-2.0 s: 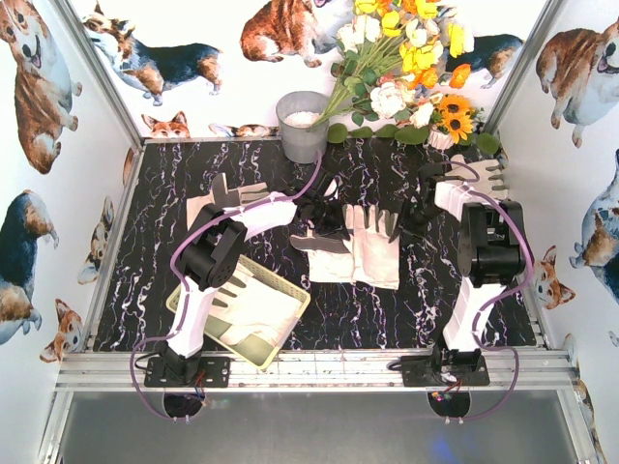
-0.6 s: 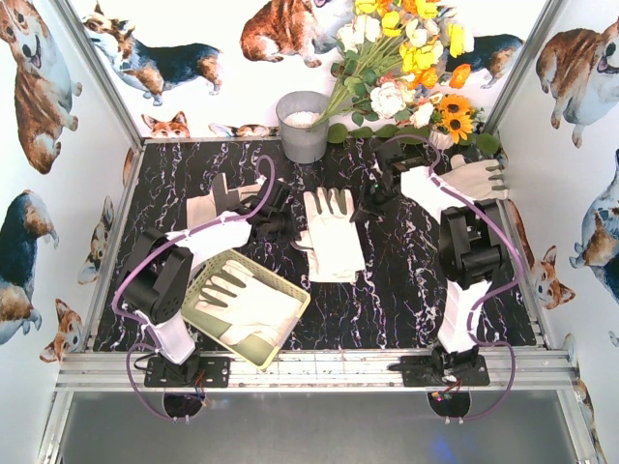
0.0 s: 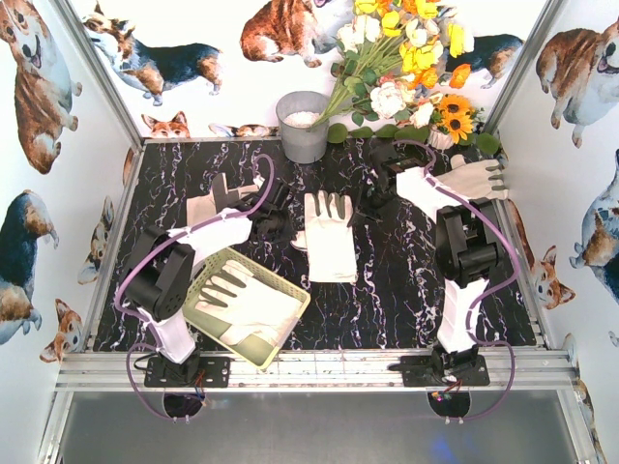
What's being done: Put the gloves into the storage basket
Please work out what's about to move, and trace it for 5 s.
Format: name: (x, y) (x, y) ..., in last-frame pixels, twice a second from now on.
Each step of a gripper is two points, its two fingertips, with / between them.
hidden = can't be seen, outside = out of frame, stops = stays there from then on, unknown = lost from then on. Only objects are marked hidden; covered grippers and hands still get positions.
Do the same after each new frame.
white glove with green fingers: (328, 235) (328, 238) (329, 238) (329, 239) (330, 239) (331, 239) (332, 239) (331, 240) (337, 236) (343, 215) (337, 201)
white glove with grey band: (328, 244) (328, 244) (329, 243) (329, 243) (330, 243) (331, 243) (332, 243) (331, 244) (337, 240) (343, 219) (337, 205)
robot's left gripper: (294, 238)/(294, 238) (294, 239)/(294, 239) (295, 243)/(295, 243) (278, 235)/(293, 231) (304, 239)/(312, 237) (311, 239)/(315, 238) (313, 245)/(315, 245) (313, 246)/(316, 246) (295, 234)/(313, 229) (282, 209)/(301, 204) (307, 201)/(315, 197)
robot's right gripper: (350, 225)/(350, 225) (351, 228)/(351, 228) (350, 232)/(350, 232) (353, 208)/(368, 213) (349, 224)/(364, 232) (348, 232)/(361, 241) (342, 234)/(352, 242) (334, 241)/(338, 244) (343, 238)/(343, 238) (347, 214)/(347, 215) (337, 201)/(337, 201)

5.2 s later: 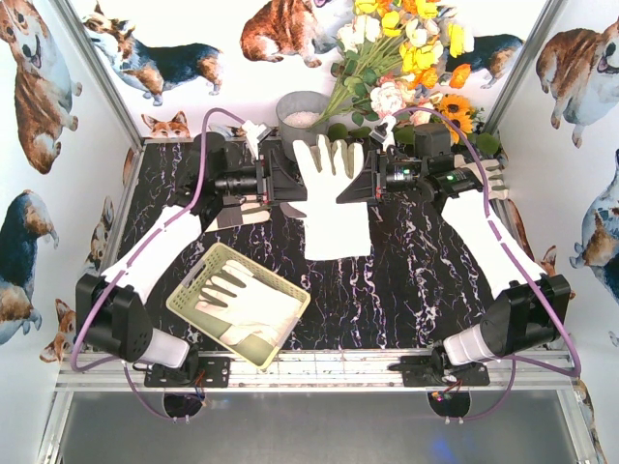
white glove with green fingers: (333, 198) (332, 198) (332, 197) (327, 195) (325, 187) (325, 175) (334, 176) (337, 175) (336, 182) (302, 225) (271, 271)
white glove with grey band: (333, 202) (332, 202) (332, 201) (327, 199) (325, 191) (325, 178) (334, 179) (337, 178) (336, 185) (302, 229) (271, 274)
robot's left gripper: (306, 201)/(311, 197) (300, 203)/(302, 202) (298, 204)/(301, 200) (310, 202)/(310, 200) (309, 190)/(309, 189) (309, 155)/(309, 155) (322, 159)/(322, 159) (324, 164)/(324, 164) (319, 178)/(319, 178) (289, 227)/(289, 227) (251, 289)/(251, 289)
robot's right gripper: (337, 200)/(337, 200) (336, 199)/(336, 199) (334, 198)/(335, 198) (331, 195)/(331, 196) (328, 185)/(338, 194) (343, 182)/(348, 205) (341, 162)/(337, 187) (342, 159)/(337, 175) (340, 167)/(340, 167) (304, 214)/(304, 214) (260, 275)/(261, 275)

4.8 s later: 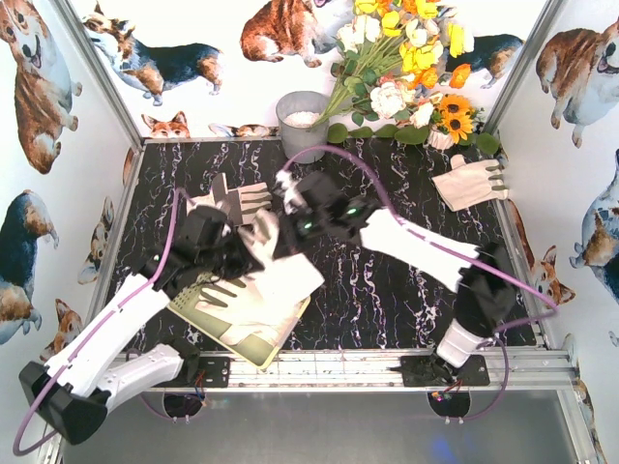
white glove with green fingers: (279, 261) (262, 281) (252, 295) (252, 299) (252, 299) stops
white glove with grey band: (279, 265) (262, 285) (252, 298) (252, 302) (252, 302) stops
robot's left gripper: (264, 265)/(264, 265) (246, 298)/(246, 298) (241, 303)/(241, 303) (243, 310)/(243, 310) (229, 320)/(241, 314) (226, 302)/(231, 300) (241, 314)/(242, 313) (238, 308)/(243, 306) (240, 291)/(246, 288) (233, 263)/(248, 258) (212, 221)/(229, 215)
robot's right gripper: (275, 253)/(276, 253) (254, 281)/(255, 281) (247, 285)/(248, 285) (249, 292)/(250, 292) (248, 294)/(249, 293) (249, 291)/(250, 290) (247, 290)/(249, 289) (241, 270)/(253, 261) (266, 285)/(275, 278) (268, 273)/(284, 263) (325, 223)/(349, 216)

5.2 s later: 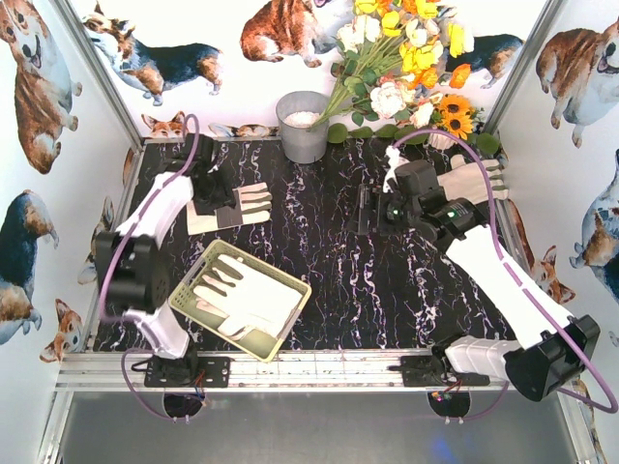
white glove with grey band: (228, 207) (233, 209) (256, 219) (279, 229) (293, 234) (301, 235) (313, 238) (333, 245) (338, 249) stops
robot's left gripper: (219, 212)/(233, 207) (230, 223)/(242, 218) (260, 221)/(271, 217) (298, 221)/(311, 216) (258, 224)/(271, 220) (269, 227)/(276, 225) (293, 236)/(297, 235) (314, 243)/(319, 242) (293, 215)/(315, 214) (202, 182)/(236, 174) (180, 203)/(213, 190)
robot's right gripper: (346, 226)/(370, 224) (357, 227)/(381, 231) (360, 228)/(384, 234) (354, 229)/(374, 238) (331, 241)/(346, 252) (316, 235)/(326, 242) (331, 245)/(339, 249) (348, 264)/(355, 267) (357, 233)/(376, 240) (411, 211)/(440, 221) (438, 203)/(461, 214)

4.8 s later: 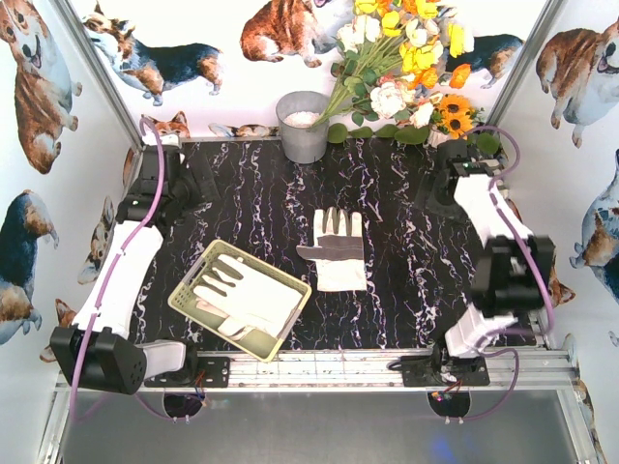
white glove with green fingers: (471, 183) (471, 183) (470, 183) (464, 187) (434, 208) (415, 228) (411, 235) (411, 235) (411, 233) (408, 227) (373, 214)
robot's left gripper: (182, 198)/(216, 188) (182, 207)/(214, 192) (184, 209)/(214, 192) (185, 212)/(215, 195) (189, 214)/(221, 201) (197, 223)/(229, 213) (198, 225)/(229, 213) (197, 226)/(228, 212) (197, 227)/(227, 211) (211, 218)/(239, 203) (268, 190)/(290, 178)
robot's right gripper: (421, 212)/(448, 221) (447, 201)/(465, 214) (450, 198)/(462, 208) (452, 208)/(452, 208) (424, 229)/(424, 229) (401, 260)/(402, 260) (411, 225)/(423, 233) (409, 244)/(424, 252) (414, 253)/(420, 256) (416, 249)/(416, 249) (395, 208)/(395, 208)

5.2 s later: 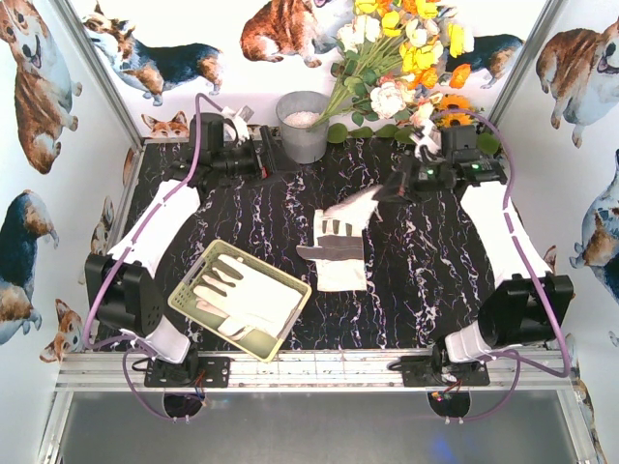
white glove with green fingers: (356, 208) (334, 206) (334, 208) (332, 214) (329, 222) (333, 229) (341, 237) (344, 242) (340, 245) stops
robot's left gripper: (282, 179)/(300, 168) (303, 178)/(312, 168) (323, 201)/(323, 188) (327, 209)/(325, 195) (325, 205)/(326, 195) (325, 208)/(325, 207) (332, 218)/(332, 218) (330, 226)/(330, 226) (327, 229)/(327, 229) (325, 232)/(325, 232) (324, 236)/(324, 236)
robot's right gripper: (375, 197)/(375, 197) (350, 194)/(350, 194) (351, 198)/(351, 198) (349, 198)/(349, 198) (351, 220)/(351, 220) (355, 237)/(355, 237) (364, 241)/(364, 241) (366, 245)/(366, 245) (360, 249)/(360, 249) stops

